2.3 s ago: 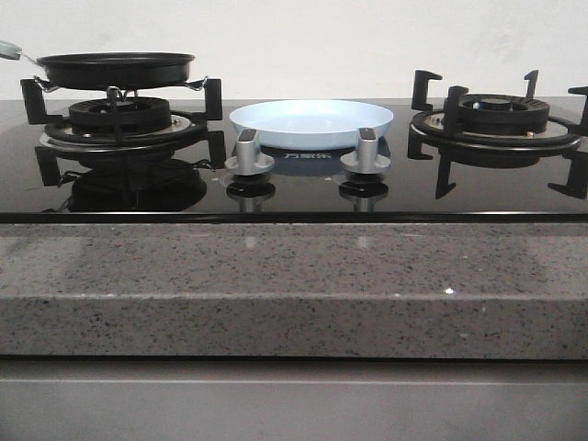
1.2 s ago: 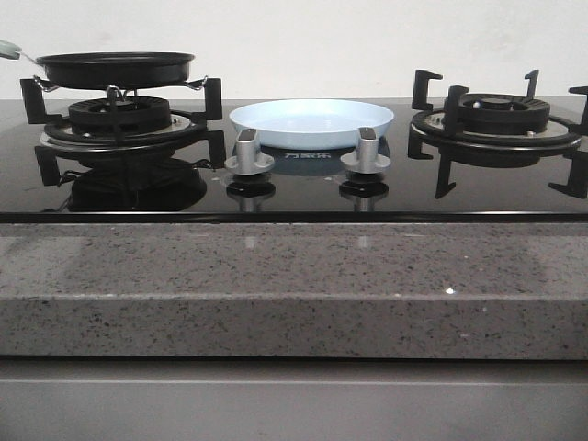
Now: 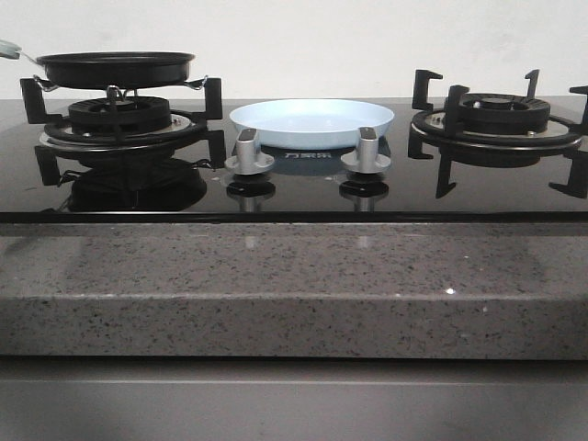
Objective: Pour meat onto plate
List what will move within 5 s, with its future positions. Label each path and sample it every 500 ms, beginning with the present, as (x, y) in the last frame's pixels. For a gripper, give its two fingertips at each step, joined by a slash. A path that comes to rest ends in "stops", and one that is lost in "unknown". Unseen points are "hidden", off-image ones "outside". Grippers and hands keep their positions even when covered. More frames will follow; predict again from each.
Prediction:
light blue plate: (311, 123) (311, 123) (311, 123) (311, 123) (311, 123) (311, 123) (309, 126) (317, 67) (321, 109) (321, 134) (321, 133)
robot's right gripper: outside outside outside (417, 51)/(459, 52) (369, 89)/(402, 94) (364, 117)/(387, 121) (369, 116)/(371, 117) (388, 34)/(390, 35) (399, 69)/(402, 69) (403, 97)/(406, 97) (403, 97)/(406, 97)

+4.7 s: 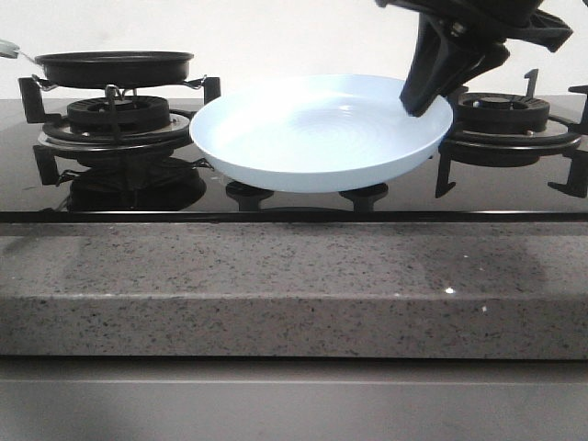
black frying pan: (113, 70) (113, 70) (113, 70) (113, 70) (114, 69) (115, 68) (116, 67) (114, 45) (181, 12) (244, 13) (271, 27)
brown meat pieces: hidden hidden hidden hidden hidden hidden hidden (114, 50) hidden (259, 22) (282, 55)

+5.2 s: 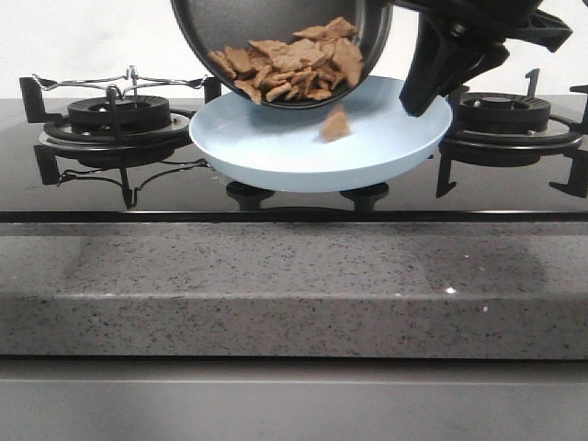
black frying pan: (280, 32) (267, 14) (272, 13) (201, 8) (130, 14) (117, 35) (123, 60) (125, 70) stops
brown meat pieces: (290, 66) (269, 94) (281, 137) (282, 139) (282, 139) (282, 139) (282, 139) (282, 139) (282, 139) (282, 139) (285, 129)

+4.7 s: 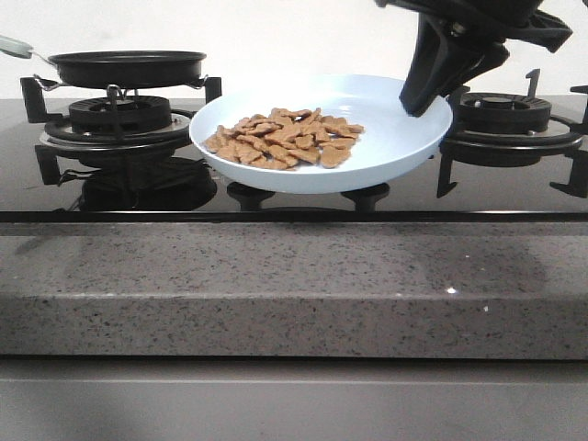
light blue plate: (321, 133) (321, 114) (321, 95) (314, 119) (309, 130) stops
brown meat pieces: (282, 139) (288, 119) (294, 100) (291, 123) (288, 130) stops
robot's right gripper: (403, 97)/(406, 97) (407, 82)/(410, 83) (404, 52)/(406, 52) (374, 105)/(377, 106) (366, 93)/(388, 98) outside outside outside outside stops

